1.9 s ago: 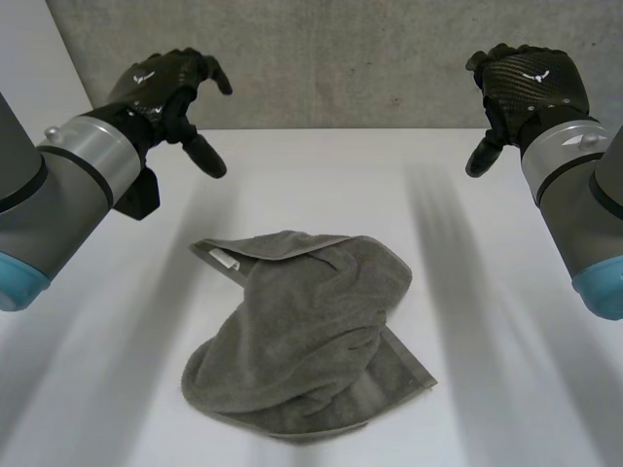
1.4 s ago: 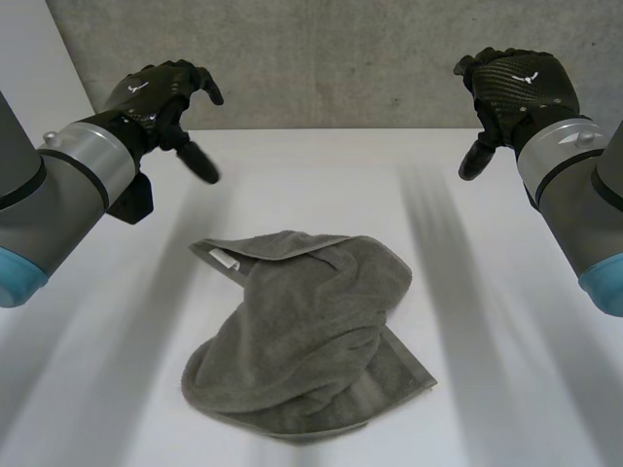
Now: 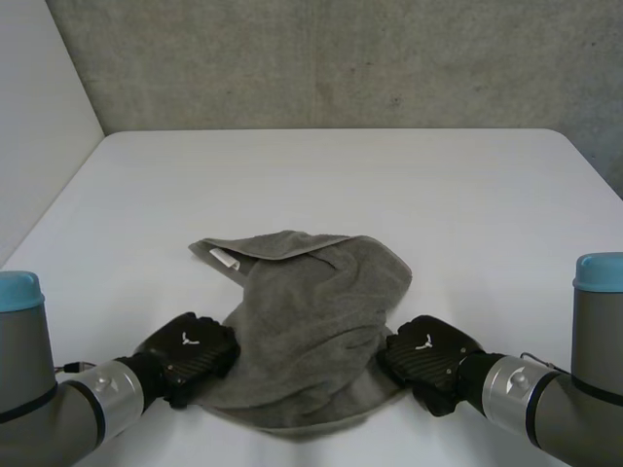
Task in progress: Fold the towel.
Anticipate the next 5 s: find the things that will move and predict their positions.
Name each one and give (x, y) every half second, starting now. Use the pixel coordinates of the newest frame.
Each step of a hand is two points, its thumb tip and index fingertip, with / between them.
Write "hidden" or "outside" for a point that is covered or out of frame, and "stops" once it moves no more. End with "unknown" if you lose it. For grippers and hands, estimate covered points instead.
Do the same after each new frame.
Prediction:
grey towel: (306, 333) (308, 319) (302, 155) (299, 176) (301, 260) (302, 260) (302, 260) (302, 260) (305, 257) (310, 251) (314, 246)
left robot hand: (185, 401)/(228, 368) (200, 379)/(231, 350) outside (257, 334)/(290, 306) (229, 336)/(258, 300) (188, 334)/(211, 293) (155, 326)/(174, 287) (140, 325)/(156, 290) (139, 305)/(153, 275) (138, 269)/(151, 245) (137, 232)/(149, 214)
right robot hand: (426, 405)/(384, 368) (421, 357)/(395, 336) outside (467, 267)/(440, 235) (479, 264)/(459, 239) (491, 262)/(479, 245) (491, 265)/(479, 248) (492, 267)/(479, 250) (498, 254)/(485, 237) (510, 230)/(496, 214) (521, 207)/(507, 192)

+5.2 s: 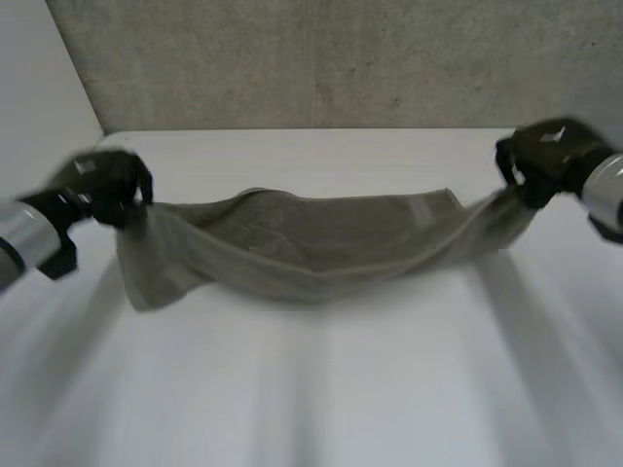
grey towel: (316, 244) (316, 256) (316, 266) (315, 268) (314, 269) (306, 258) (297, 243) (311, 209) (316, 136) (324, 189) (330, 190)
left robot hand: (136, 218)/(148, 201) (145, 269)/(159, 251) (151, 312)/(167, 291) (148, 322)/(166, 296) (145, 332)/(165, 302) (127, 293)/(144, 269) (105, 243)/(119, 228) (138, 160)/(150, 145) (151, 90)/(161, 68) (146, 183)/(155, 166) (76, 132)/(92, 104)
right robot hand: (526, 197)/(511, 183) (510, 234)/(494, 218) (497, 264)/(481, 247) (497, 266)/(480, 249) (497, 268)/(480, 251) (511, 236)/(493, 218) (529, 195)/(510, 177) (510, 130)/(493, 113) (501, 66)/(486, 45) (516, 170)/(503, 149) (601, 125)/(592, 104)

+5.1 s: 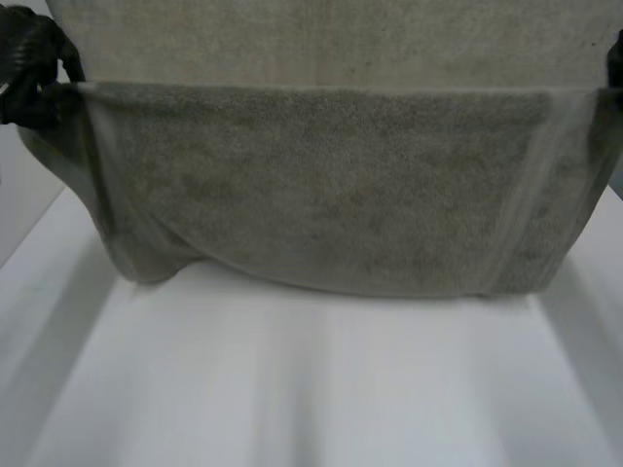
grey towel: (331, 187) (331, 112) (323, 114) (332, 211) (343, 244) (345, 236) (341, 238) (345, 238) (352, 240) (355, 244) (358, 248)
left robot hand: (58, 113)/(77, 82) outside outside (149, 211)/(159, 193) (161, 206)/(175, 182) (187, 207)/(205, 160) (192, 206)/(212, 150) (196, 239)/(216, 182) (188, 254)/(209, 195) (191, 249)/(214, 187) (193, 244)/(219, 180)
right robot hand: (621, 107)/(613, 86) outside (557, 95)/(544, 76) (553, 189)/(537, 170) (541, 183)/(527, 166) (502, 184)/(491, 161) (499, 208)/(477, 139) (512, 259)/(486, 208) (495, 258)/(475, 228) (420, 248)/(398, 213) (344, 238)/(320, 198)

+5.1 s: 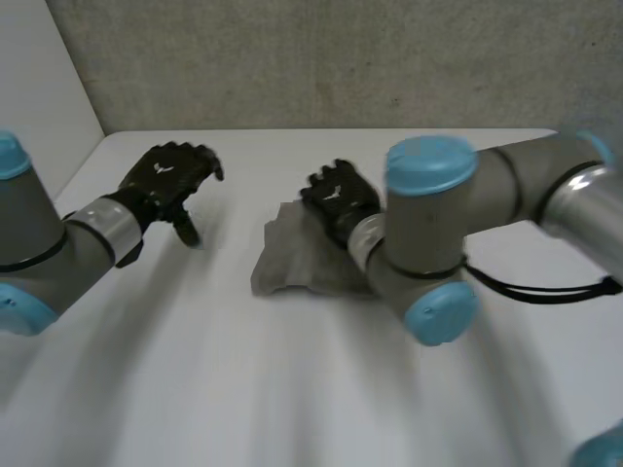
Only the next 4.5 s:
grey towel: (358, 249) (358, 253) (358, 253) (364, 255) (368, 256) (372, 255) (350, 257) (326, 266) (324, 268) (323, 269)
left robot hand: (194, 243)/(220, 178) (304, 283)/(326, 226) (293, 261)/(317, 198) (271, 251)/(294, 186) (255, 245)/(276, 178) (259, 252)/(280, 184) (259, 245)/(279, 177) (255, 231)/(271, 163) (292, 275)/(309, 207) (280, 265)/(297, 195)
right robot hand: (329, 235)/(305, 196) (462, 308)/(428, 233) (466, 294)/(447, 263) (459, 288)/(435, 237) (455, 289)/(429, 227) (470, 287)/(451, 245) (400, 258)/(376, 220) (331, 297)/(290, 242) (374, 284)/(347, 210) (381, 258)/(360, 175)

